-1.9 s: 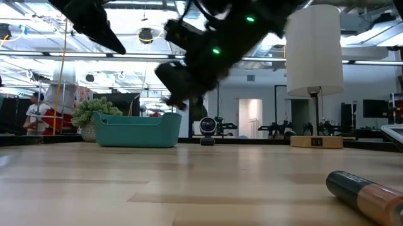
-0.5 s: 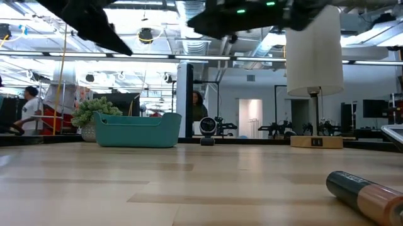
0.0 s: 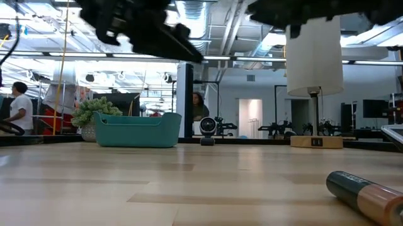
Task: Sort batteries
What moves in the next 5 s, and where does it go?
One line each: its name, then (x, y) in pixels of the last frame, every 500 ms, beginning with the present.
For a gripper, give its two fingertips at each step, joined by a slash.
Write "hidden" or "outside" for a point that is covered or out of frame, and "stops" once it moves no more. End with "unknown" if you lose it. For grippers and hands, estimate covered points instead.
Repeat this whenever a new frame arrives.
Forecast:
robot's left gripper: (199, 60)/(190, 58) (247, 94)/(221, 98) (307, 123)/(245, 147) (343, 132)/(277, 166) (361, 134)/(287, 170) (399, 164)/(305, 200) (389, 168)/(303, 199) (381, 178)/(295, 206) (355, 175)/(279, 195) (348, 170)/(280, 188) (362, 154)/(294, 178)
robot's right gripper: (246, 10)/(249, 20) outside outside outside outside stops

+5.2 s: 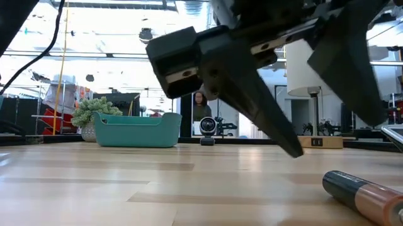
robot's left gripper: (371, 125)/(295, 154) (402, 102)/(322, 140) outside/(329, 130) outside/(368, 110) outside/(400, 87) outside outside outside (148, 67)/(133, 64) (139, 62)/(126, 56) (141, 60)/(130, 52)
robot's right gripper: outside outside outside outside outside outside outside outside outside (310, 27)/(267, 44) outside/(316, 136)

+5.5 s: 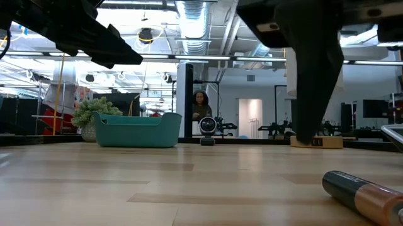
black and copper battery: (367, 198) (360, 199) (353, 200) (346, 201) (225, 172) (127, 104) hidden hidden hidden hidden hidden
robot's left gripper: (142, 60)/(131, 51) (141, 63)/(130, 56) (140, 65)/(130, 58) (142, 65)/(132, 59) (147, 64)/(144, 58) (133, 21)/(132, 12) (118, 3)/outside (113, 5)/outside (113, 6)/outside (98, 6)/(96, 3) (103, 38)/(103, 38)
robot's right gripper: outside/(308, 142) outside/(311, 200) outside outside/(311, 225) (225, 186)/(215, 181) (123, 113)/(122, 112) outside outside outside outside (227, 25)/(227, 25)

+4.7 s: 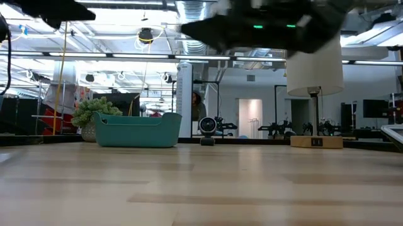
robot's left gripper: (96, 13)/(96, 13) (113, 45)/(113, 45) (109, 58)/(109, 58) (104, 58)/(104, 58) (105, 58)/(105, 58) (106, 62)/(106, 62) stops
robot's right gripper: (173, 21)/(173, 22) (255, 32)/(255, 32) (290, 53)/(290, 53) (304, 56)/(304, 56) (312, 60)/(312, 60) (312, 64)/(311, 65) stops

